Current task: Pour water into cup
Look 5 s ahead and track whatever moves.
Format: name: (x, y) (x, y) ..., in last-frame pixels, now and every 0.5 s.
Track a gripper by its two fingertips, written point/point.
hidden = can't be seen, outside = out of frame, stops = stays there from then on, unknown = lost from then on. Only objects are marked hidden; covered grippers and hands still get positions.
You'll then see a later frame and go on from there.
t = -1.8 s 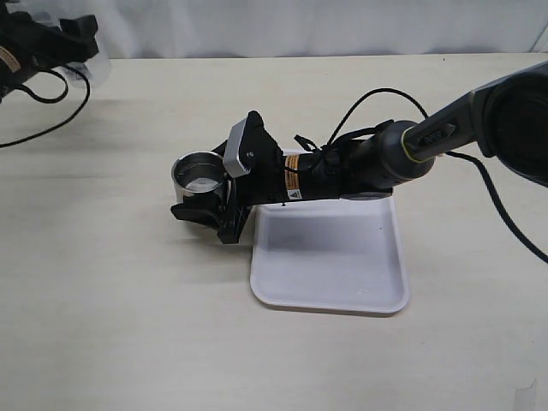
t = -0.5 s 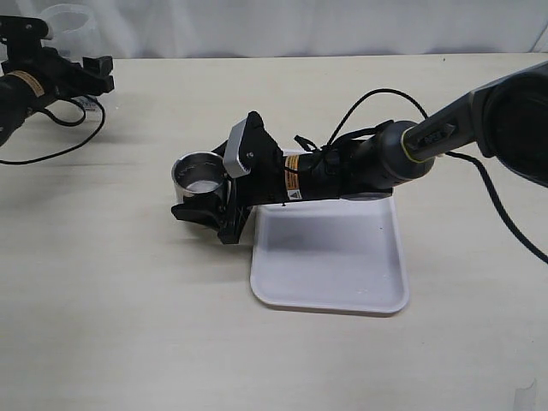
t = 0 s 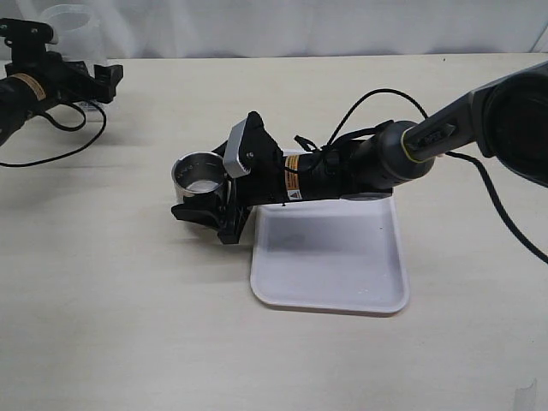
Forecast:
steel cup: (201, 187) (201, 187) (202, 187) (203, 188) (203, 185) (201, 159) (252, 135) (309, 140) (317, 164) (316, 169) (316, 172)
robot's left gripper: (72, 61)/(123, 71) (67, 65)/(118, 74) (70, 72)/(120, 82) (48, 59)/(101, 70) (26, 35)/(86, 49) outside/(66, 16) outside/(66, 11) stops
robot's right gripper: (170, 211)/(185, 169) (170, 211)/(185, 170) (171, 211)/(185, 170) (174, 212)/(189, 171) (174, 211)/(188, 169) (166, 180)/(182, 135) (219, 145)/(240, 108) (277, 151)/(299, 120) (285, 178)/(306, 146) (283, 186)/(303, 154) (282, 184)/(303, 151)

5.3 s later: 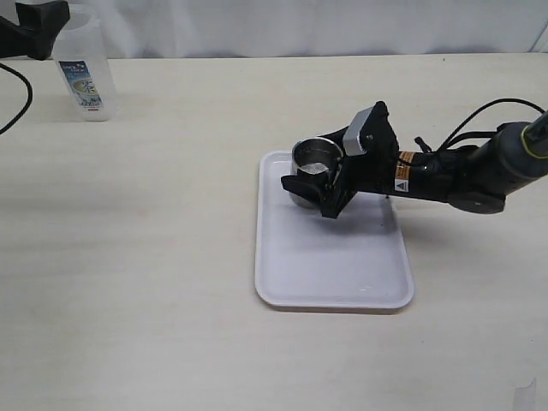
robot's left gripper: outside/(66, 8) outside/(67, 8) outside outside outside outside outside outside outside outside outside
robot's right gripper: (281, 181)/(304, 147) (281, 142)/(305, 106) (303, 45)/(305, 43) outside outside outside stops

